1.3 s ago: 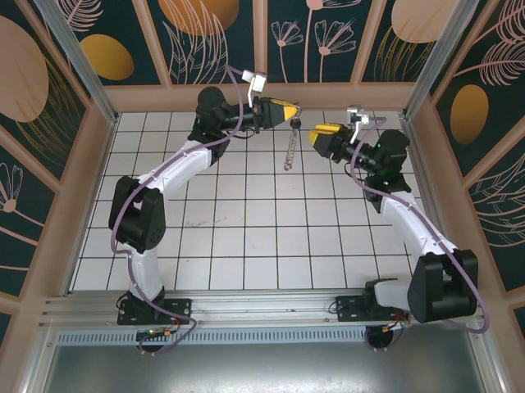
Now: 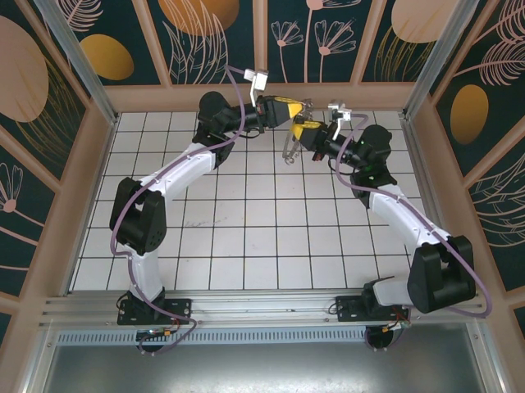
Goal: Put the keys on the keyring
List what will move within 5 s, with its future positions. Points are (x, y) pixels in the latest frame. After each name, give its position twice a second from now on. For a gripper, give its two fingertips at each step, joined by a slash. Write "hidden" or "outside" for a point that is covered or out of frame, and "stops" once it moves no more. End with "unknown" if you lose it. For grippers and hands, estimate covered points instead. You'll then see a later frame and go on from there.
metal key holder with rings: (296, 133) (292, 137) (291, 140) (294, 142) (297, 143) (297, 144) (297, 143) (296, 143) (291, 147) (261, 150) (245, 176)
black-headed key: (299, 122) (304, 125) (307, 118) (309, 114) (311, 111) (311, 114) (311, 118) (312, 113) (303, 120) (273, 135) (255, 180)
robot's left gripper: (299, 106)/(299, 106) (300, 109)/(300, 109) (300, 111)/(300, 111) (298, 111)/(298, 111) (300, 115)/(300, 115) (300, 115)/(300, 115) (300, 115)/(300, 115) (300, 115)/(300, 115) (273, 94)/(278, 98) (252, 90)/(259, 95) (250, 102)/(257, 106)
robot's right gripper: (295, 126)/(295, 126) (302, 130)/(302, 130) (303, 123)/(303, 123) (305, 119)/(305, 119) (311, 120)/(311, 120) (309, 118)/(309, 118) (310, 123)/(310, 123) (309, 118)/(310, 118) (302, 126)/(303, 126) (268, 138)/(268, 138) (251, 205)/(252, 205)

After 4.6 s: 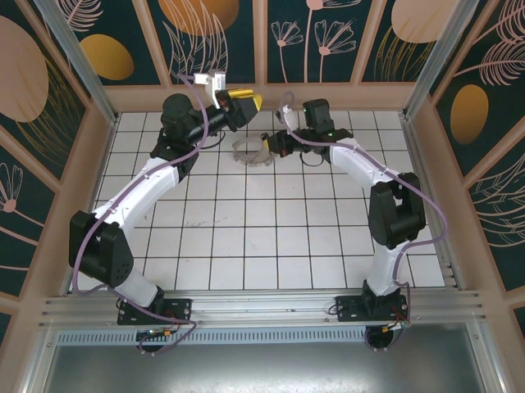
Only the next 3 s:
metal key holder with rings: (253, 151) (243, 182) (237, 202) (238, 204) stops
black-headed key: (266, 138) (252, 190) (244, 225) (241, 233) (239, 242) stops
robot's left gripper: (251, 92)/(259, 97) (249, 104)/(256, 108) (244, 105)/(252, 109) (241, 104)/(252, 110) (195, 124)/(223, 129) (139, 172)/(171, 167) (140, 187)/(170, 182)
robot's right gripper: (265, 144)/(265, 144) (249, 210)/(249, 210) (240, 229)/(242, 229) (241, 226)/(248, 221) (306, 159)/(330, 159) (354, 157)/(381, 166) (360, 181)/(388, 189)

